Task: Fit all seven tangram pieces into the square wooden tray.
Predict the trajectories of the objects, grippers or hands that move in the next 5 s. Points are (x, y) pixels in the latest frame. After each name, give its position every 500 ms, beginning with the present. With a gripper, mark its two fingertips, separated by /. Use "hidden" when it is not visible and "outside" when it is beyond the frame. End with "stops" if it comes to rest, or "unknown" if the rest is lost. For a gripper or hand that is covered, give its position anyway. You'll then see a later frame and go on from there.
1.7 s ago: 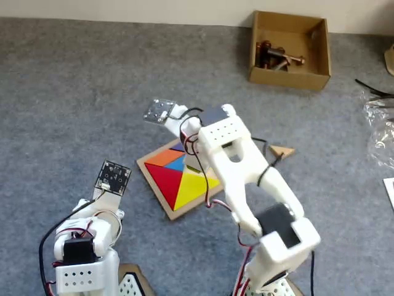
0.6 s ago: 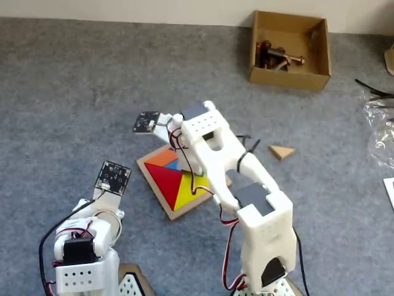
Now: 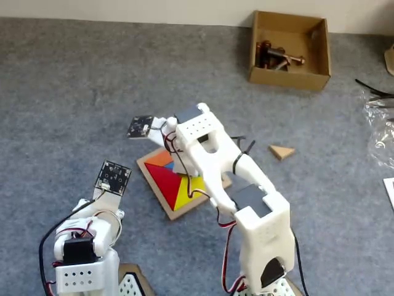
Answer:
right gripper: (190, 175)/(196, 158) (191, 174)/(198, 157) (192, 173)/(200, 157) (194, 172)/(202, 156) (228, 163)/(239, 149) (262, 155)/(276, 142) (277, 154)/(293, 141) (281, 158)/(295, 144) (279, 156)/(292, 143) (279, 158)/(288, 143) (278, 158)/(284, 143)

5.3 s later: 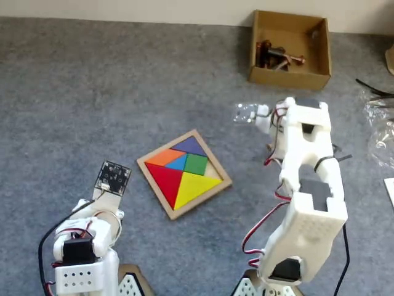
small tan triangle tangram piece: (278, 150) (279, 150) (280, 150) (280, 150) (279, 151) (278, 151) (278, 152) (275, 157) (269, 160) (249, 156) (215, 159)
right gripper: (279, 158)/(284, 142) (282, 158)/(287, 142) (284, 158)/(289, 143) (284, 158)/(288, 143) (282, 159)/(285, 144) (279, 159)/(283, 146) (279, 159)/(283, 146) (276, 163)/(280, 150) (270, 164)/(274, 151) (248, 160)/(254, 147) (214, 163)/(220, 151)

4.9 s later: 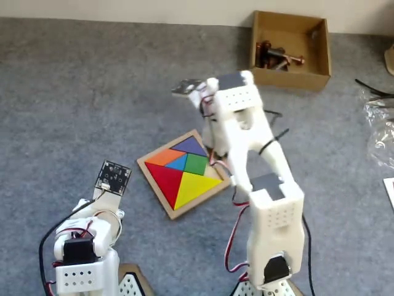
small tan triangle tangram piece: (216, 158) (210, 165) (211, 168) (212, 168) (214, 169) (215, 169) (212, 168) (210, 168) (211, 169) stops
right gripper: (215, 162)/(221, 150) (209, 168)/(215, 156) (210, 171)/(217, 160) (211, 171)/(218, 160) (213, 171)/(220, 160) (214, 171)/(221, 160) (211, 171)/(217, 159) (207, 171)/(214, 159) (209, 171)/(216, 160) stops

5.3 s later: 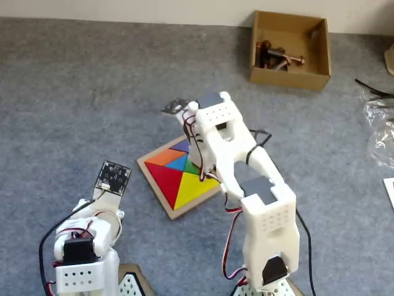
right gripper: (208, 174)/(215, 162) (208, 174)/(215, 162) (205, 174)/(213, 161) (202, 173)/(210, 160) (211, 164)/(220, 152) (227, 151)/(238, 140) (247, 149)/(260, 139) (258, 174)/(271, 164) (259, 198)/(272, 190) (259, 215)/(271, 208) (259, 222)/(271, 215)

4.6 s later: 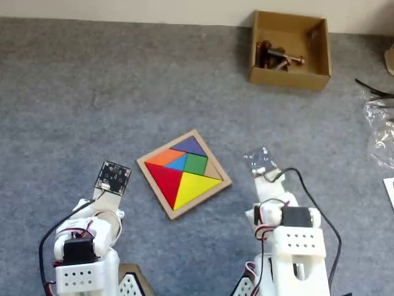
right gripper: (259, 219)/(271, 212) (259, 223)/(271, 216) (259, 219)/(271, 214) (260, 215)/(271, 211) (260, 212)/(271, 209) stops

